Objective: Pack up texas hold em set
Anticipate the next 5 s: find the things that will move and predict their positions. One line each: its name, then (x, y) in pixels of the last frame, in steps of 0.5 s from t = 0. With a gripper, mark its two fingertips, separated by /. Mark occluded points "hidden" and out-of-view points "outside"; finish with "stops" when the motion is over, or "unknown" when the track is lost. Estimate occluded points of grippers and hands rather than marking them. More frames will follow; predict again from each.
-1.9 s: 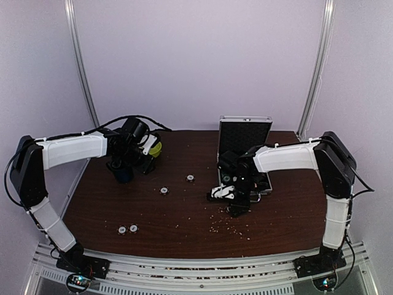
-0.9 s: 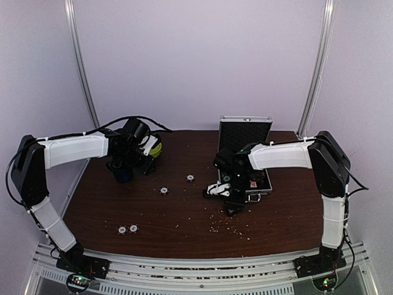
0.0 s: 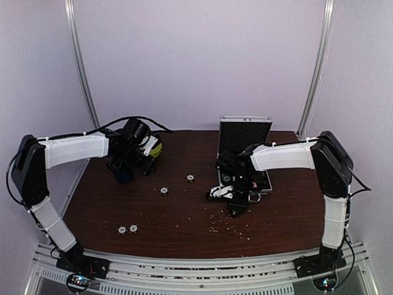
right gripper: (233, 217)/(229, 210) (231, 216)/(228, 209) (234, 215)/(230, 208) (231, 215)/(227, 208) (230, 216)/(227, 209) (232, 216)/(229, 209) (233, 216)/(230, 209) (233, 218)/(230, 210) (233, 217)/(230, 210) (234, 218)/(231, 210) (241, 210)/(236, 202)

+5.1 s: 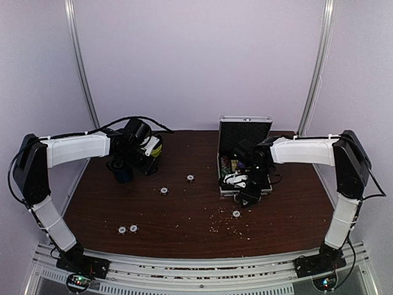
right gripper: (243, 207)/(238, 200) (238, 216)/(235, 208) (236, 220)/(233, 212) (234, 221)/(231, 213) (234, 222)/(230, 214) (233, 223)/(230, 215) (233, 224)/(229, 216) (232, 223)/(229, 215) (235, 211)/(231, 204) (239, 217)/(236, 209) (239, 221)/(236, 213)

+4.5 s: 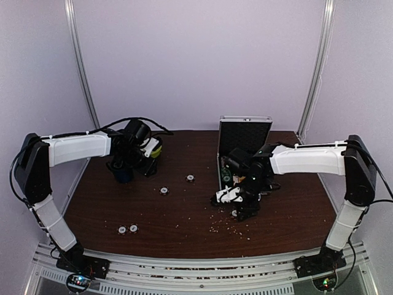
right gripper: (239, 221)/(237, 213) (239, 221)/(236, 213) (238, 221)/(235, 214) (238, 221)/(235, 214) (239, 222)/(236, 215) (240, 222)/(237, 215) (240, 222)/(237, 215) (237, 223)/(234, 216) (234, 224)/(232, 216) stops

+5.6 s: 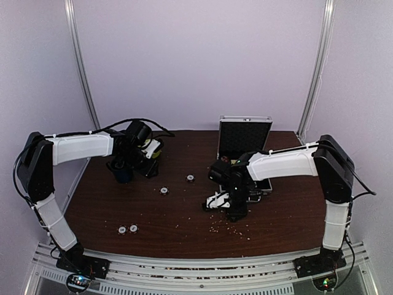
right gripper: (232, 222)/(228, 215) (233, 222)/(230, 215) (233, 223)/(228, 216) (231, 223)/(228, 216) (234, 221)/(230, 215) (234, 220)/(231, 215) (243, 203)/(240, 199) (254, 189)/(252, 185) (260, 183)/(258, 179) stops

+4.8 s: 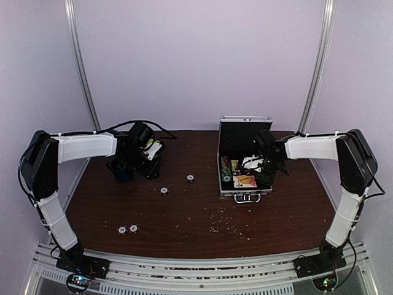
black and white poker chip: (133, 229) (133, 229) (133, 229) (133, 229) (133, 229) (133, 229) (133, 229) (133, 229) (134, 229) (147, 229) hidden
left gripper: (150, 179)/(158, 176) (150, 179)/(158, 176) (150, 179)/(159, 176) (165, 185)/(172, 183) (174, 183)/(180, 182) (163, 194)/(169, 195) (140, 218)/(147, 219) (131, 230)/(139, 232) (132, 231)/(140, 233) (146, 231)/(152, 232) (208, 226)/(214, 225)
right gripper: (262, 185)/(259, 181) (262, 184)/(259, 180) (262, 185)/(258, 181) (254, 195)/(250, 191) (254, 196)/(248, 193) (251, 201)/(246, 197) (249, 203)/(244, 199) (248, 205)/(244, 200) (248, 206)/(244, 201) (248, 206)/(244, 201) (262, 196)/(257, 191)

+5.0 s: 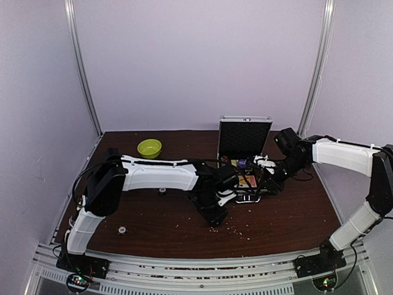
left gripper: (212, 226)/(219, 225) (198, 209)/(205, 208) (180, 201)/(187, 202) (161, 194)/(169, 195) (179, 201)/(186, 202) (203, 210)/(210, 211) (207, 216)/(214, 216) (209, 220)/(217, 221) (212, 225)/(220, 226) stops
right gripper: (263, 195)/(258, 191) (263, 195)/(258, 191) (263, 196)/(257, 192) (262, 198)/(257, 193) (268, 192)/(262, 188) (276, 185)/(269, 181) stops

